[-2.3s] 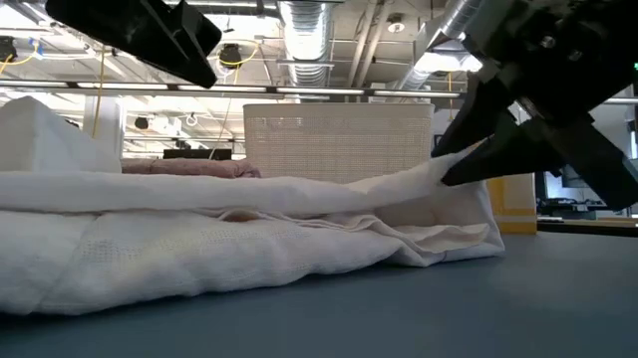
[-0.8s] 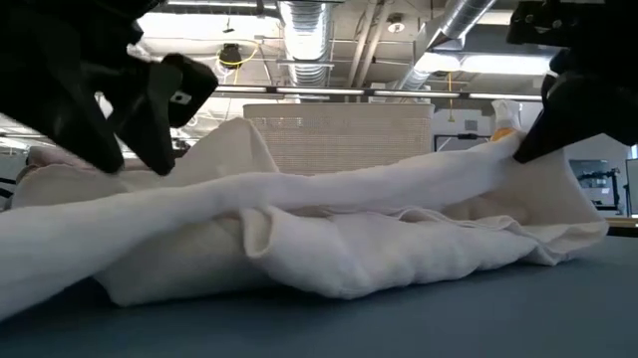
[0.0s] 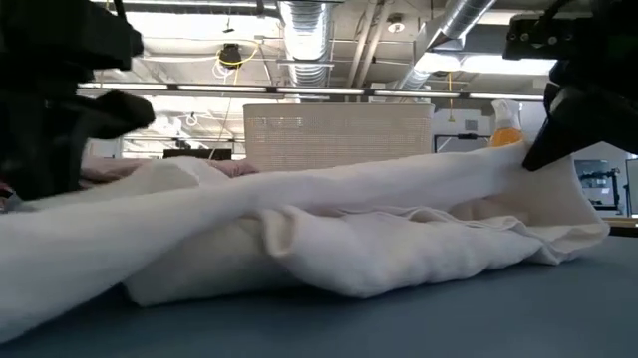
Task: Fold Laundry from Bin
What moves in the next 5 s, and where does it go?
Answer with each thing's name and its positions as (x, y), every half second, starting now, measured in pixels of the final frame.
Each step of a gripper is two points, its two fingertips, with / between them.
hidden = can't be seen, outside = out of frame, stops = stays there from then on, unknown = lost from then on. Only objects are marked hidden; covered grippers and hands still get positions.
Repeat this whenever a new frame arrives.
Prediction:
white linen shirt: (294, 229) (294, 235) (294, 235) (292, 238) (291, 242) (302, 242) (300, 243) (303, 238) (317, 241) stops
robot's left gripper: (71, 211)/(57, 212) (161, 66)/(160, 66) (292, 127)/(291, 127) (282, 240)/(282, 239) (192, 116)/(192, 116) (362, 124)/(362, 124) (127, 328)/(126, 328) (93, 119)/(93, 119) (96, 321)/(96, 321) (251, 137)/(251, 137) outside
robot's right gripper: (526, 164)/(526, 163) (544, 166)/(543, 160) (595, 92)/(584, 96) (543, 119)/(551, 127) (532, 222)/(532, 222) (518, 166)/(518, 167) (511, 188)/(510, 188) (382, 165)/(382, 166) (441, 204)/(440, 204) (601, 94)/(596, 97) outside

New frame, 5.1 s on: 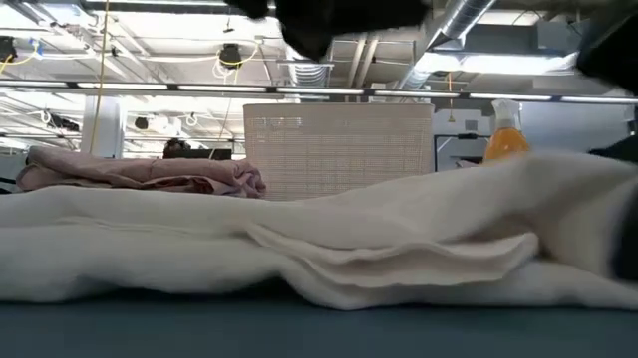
white linen shirt: (319, 239) (277, 241) (224, 240) (172, 229) (141, 220) (146, 214) (147, 187) (199, 164) (256, 163) (260, 161) (264, 159)
robot's left gripper: (426, 10)/outside (306, 216)/(281, 217) (109, 300)/(21, 327) (60, 106)/outside (95, 105)/outside (176, 145)/(22, 141) (202, 111)/(199, 111) outside outside outside outside
robot's right gripper: (634, 270)/(627, 270) outside (506, 126)/(495, 128) (446, 156)/(416, 142) (356, 223)/(331, 193) (347, 259)/(323, 225) (437, 175)/(406, 161) (534, 162)/(496, 156) outside/(558, 84) outside/(498, 61) outside/(467, 65)

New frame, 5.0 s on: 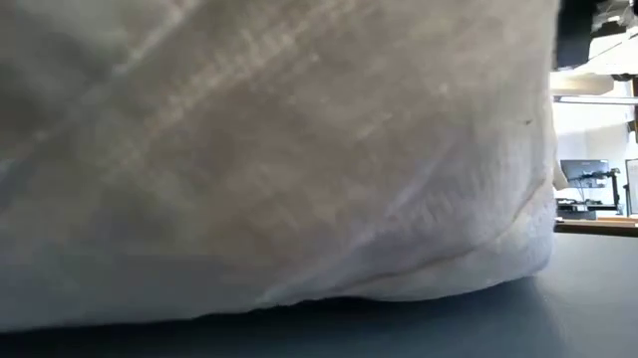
white linen shirt: (264, 159) (264, 159) (264, 159) (262, 160) (262, 161) (269, 161) (280, 161) (278, 166) (322, 217) (352, 249) (350, 249)
robot's left gripper: outside outside outside outside outside outside outside outside outside (210, 16)/(206, 13) (221, 126)/(219, 125)
robot's right gripper: outside/(467, 65) (628, 39)/(436, 31) (534, 66)/(405, 56) (552, 120)/(416, 90) (579, 143)/(410, 108) (523, 166)/(400, 125) (506, 293)/(386, 183) (451, 222)/(436, 206) (483, 207)/(476, 200) (565, 203)/(556, 198) (563, 179)/(543, 167)

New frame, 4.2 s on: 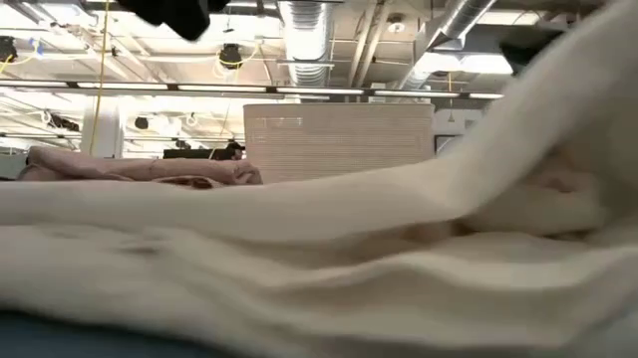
white linen shirt: (354, 249) (351, 249) (349, 249) (349, 254) (349, 254) (349, 254) (349, 254) (349, 254) (349, 254) (349, 254) (349, 262)
robot's left gripper: (211, 20)/(184, 7) (214, 82)/(211, 80) (228, 134)/(226, 133) (225, 131)/(223, 130) (251, 37)/(247, 35) (338, 2)/outside (360, 102)/(335, 90) (354, 116)/(329, 106) (331, 138)/(300, 129) (294, 189)/(259, 192) (285, 247)/(248, 258)
robot's right gripper: (526, 215)/(518, 209) (551, 189)/(543, 184) (626, 192)/(583, 174) outside outside outside outside outside outside outside outside

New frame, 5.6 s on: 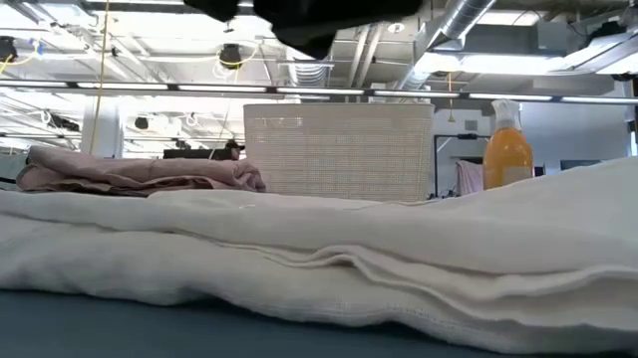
white linen shirt: (349, 260) (349, 260) (349, 260) (349, 259) (349, 259) (356, 247) (362, 236) (364, 237) (364, 237) (354, 244) (365, 230)
robot's left gripper: (417, 5)/outside outside outside outside outside outside outside outside outside (566, 256)/outside (428, 156)/(460, 142)

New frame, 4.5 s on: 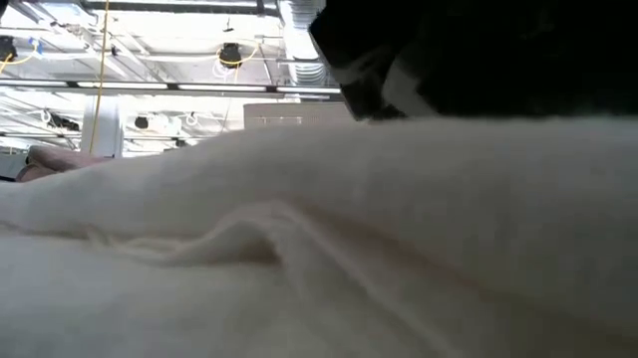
white linen shirt: (354, 244) (365, 230) (359, 208) (300, 160) (313, 149) (358, 171) (394, 189) (376, 174) (349, 168) (324, 174) (303, 194)
robot's left gripper: (566, 256)/outside (428, 156)/(460, 142) (425, 279)/(458, 280) (352, 186)/(366, 184) (238, 184)/(242, 178) (374, 309)/(401, 327) (359, 68)/(376, 54) (180, 189)/(183, 186) (199, 224)/(203, 224) (195, 239)/(197, 241) (192, 243)/(194, 247)
robot's right gripper: outside outside outside outside outside outside outside outside outside (318, 29)/(315, 32) (261, 153)/(259, 153)

